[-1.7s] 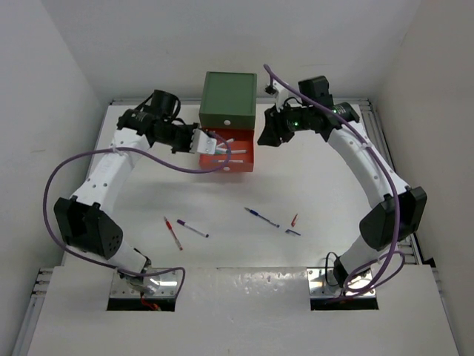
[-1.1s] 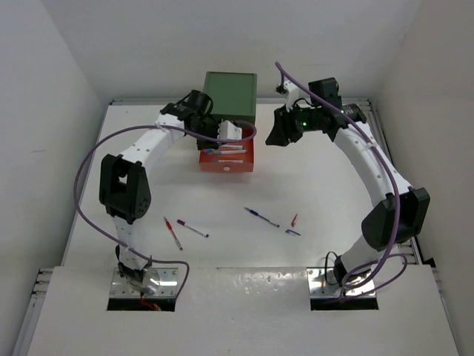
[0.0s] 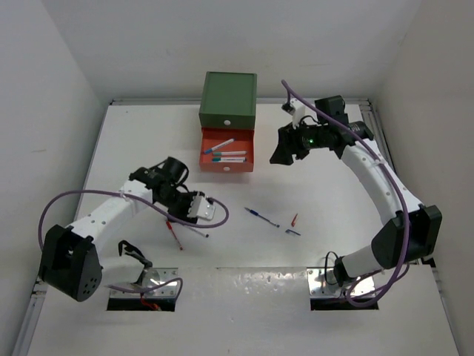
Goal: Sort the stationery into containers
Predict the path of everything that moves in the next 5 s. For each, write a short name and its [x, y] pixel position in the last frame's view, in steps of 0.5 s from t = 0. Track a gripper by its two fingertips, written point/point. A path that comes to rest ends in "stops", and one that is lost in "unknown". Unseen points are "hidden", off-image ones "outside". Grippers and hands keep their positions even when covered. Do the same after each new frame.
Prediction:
white marker with purple cap: [193, 228] [193, 228] [193, 228] hidden hidden [227, 156] stops
robot's left gripper: [195, 211]/[190, 223] [198, 221]/[194, 231] [198, 227]/[196, 231] [213, 191]/[212, 194] [227, 155]/[226, 158] [227, 139]/[227, 151] [213, 149]/[215, 157] [208, 194]/[208, 194] [206, 191]/[206, 191] [208, 184]/[208, 184] [216, 179]/[216, 179]
robot's right gripper: [271, 160]/[281, 153] [275, 162]/[286, 155] [277, 162]/[288, 154] [277, 162]/[288, 154] [279, 160]/[290, 154] [281, 160]/[292, 154] [280, 128]/[287, 124] [254, 98]/[260, 97] [238, 101]/[242, 100] [236, 104]/[241, 102] [236, 108]/[240, 106]

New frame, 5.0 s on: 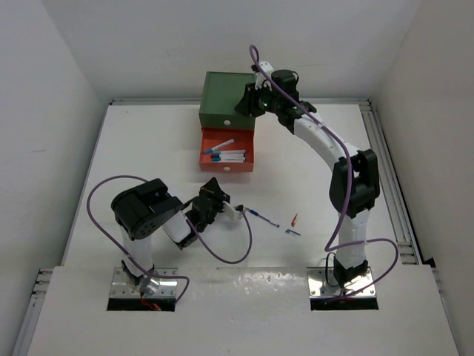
red drawer: [227, 151] [226, 149] [227, 144] [228, 136] [228, 132] stops
robot's left gripper: [216, 179]/[216, 179] [220, 170]/[220, 170] [222, 152]/[222, 152] [222, 146]/[222, 146] [224, 137]/[224, 137] [218, 137]/[219, 139] [193, 91]/[202, 96] [211, 142]/[220, 142] [218, 131]/[227, 129] [221, 125]/[231, 123] [223, 122]/[232, 121]
robot's right gripper: [236, 108]/[240, 106] [236, 109]/[240, 108] [235, 111]/[239, 109] [234, 112]/[238, 110] [234, 112]/[238, 111] [234, 113]/[240, 110] [246, 101]/[255, 97] [245, 106]/[253, 103] [245, 109]/[253, 106] [244, 109]/[251, 107] [245, 109]/[249, 108]

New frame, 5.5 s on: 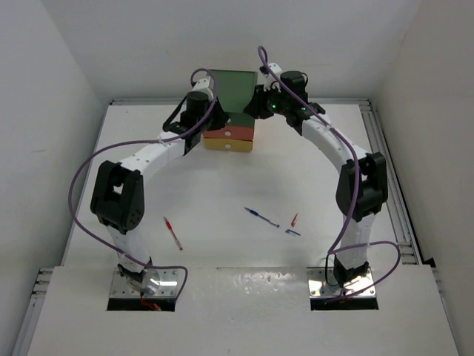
green drawer: [228, 117] [228, 117] [228, 116] [228, 116] [229, 115] [229, 115] [228, 118] [226, 122] [225, 126] [224, 129] [224, 131]
robot's left gripper: [224, 117]/[228, 117] [222, 118]/[232, 117] [225, 121]/[232, 120] [222, 117]/[231, 117] [224, 116]/[232, 115] [226, 116]/[231, 116] [226, 121]/[231, 120] [223, 127]/[228, 127] [222, 136]/[227, 135] [222, 143]/[227, 143] [221, 145]/[235, 145]

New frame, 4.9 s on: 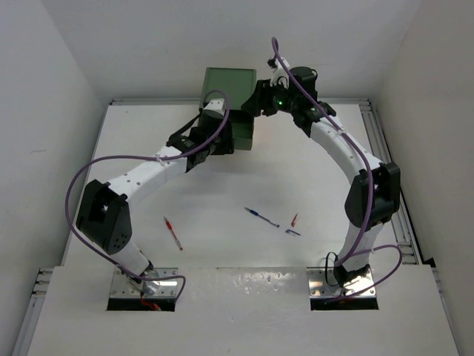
blue ballpoint pen: [262, 217] [262, 217] [262, 217] [262, 217] [262, 217] [264, 218] [285, 199] [315, 197] [328, 206] stops
robot's left gripper: [221, 145]/[233, 145] [215, 142]/[231, 145] [196, 143]/[208, 152] [174, 146]/[190, 151] [169, 142]/[185, 146] [169, 142]/[185, 146] [202, 158]/[209, 172] [260, 214]/[258, 226] [285, 230]/[283, 237] [291, 231]/[289, 237] [293, 231]/[291, 236]
robot's right gripper: [243, 106]/[252, 104] [248, 106]/[257, 104] [274, 145]/[280, 141] [267, 212]/[271, 207] [264, 221]/[267, 216] [263, 218]/[263, 217] [279, 190]/[279, 189] [321, 209]/[321, 209] [328, 208]/[329, 208] stops

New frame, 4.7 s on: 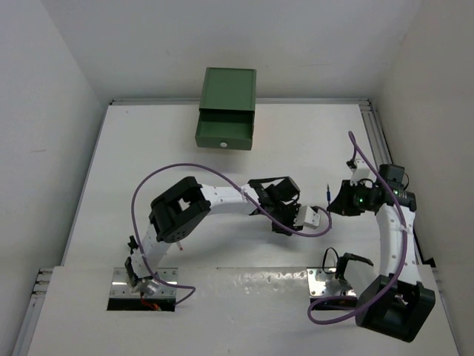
blue ballpoint pen: [329, 206] [329, 206] [329, 206] [330, 205] [329, 205] [327, 205] [312, 203] hidden hidden hidden hidden
blue pen cap: hidden hidden hidden hidden hidden [258, 233] [250, 226] [240, 218] [241, 224] [242, 225] hidden
robot's left gripper: [292, 231]/[291, 236] [293, 230]/[291, 236] [296, 231]/[295, 238] [295, 232]/[293, 241] [290, 230]/[288, 239] [277, 236]/[276, 239] [241, 220]/[241, 222] [236, 219]/[236, 221] [236, 224]/[236, 225] [238, 227]/[238, 228] [242, 222]/[242, 223]
robot's right gripper: [328, 208]/[329, 208] [328, 209]/[329, 209] [328, 208]/[329, 208] [329, 207]/[329, 207] [329, 207]/[329, 207] [327, 208]/[328, 208] [314, 204]/[314, 204] [293, 205]/[293, 204] [281, 202]/[280, 202] [276, 203]/[276, 202] [274, 203]/[273, 202]

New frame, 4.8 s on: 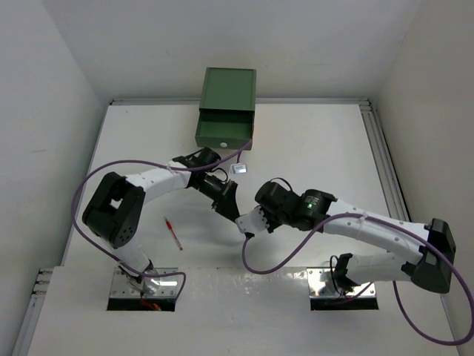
robot's left gripper: [241, 223]/[241, 223] [241, 221]/[241, 221] [241, 219]/[241, 219] [241, 219]/[241, 219] [241, 219]/[241, 219] [242, 217]/[242, 217] [242, 216]/[242, 216] [242, 213]/[242, 214] [241, 214]/[241, 214] stops
robot's right gripper: [275, 204]/[275, 203] [273, 203]/[273, 202] [272, 203]/[271, 202] [269, 205]/[269, 204] [266, 208]/[265, 207] [264, 207]/[264, 206] [265, 209]/[264, 208] [260, 217]/[255, 207] [267, 211]/[262, 198] [265, 208]/[264, 207] [265, 210]/[265, 208]

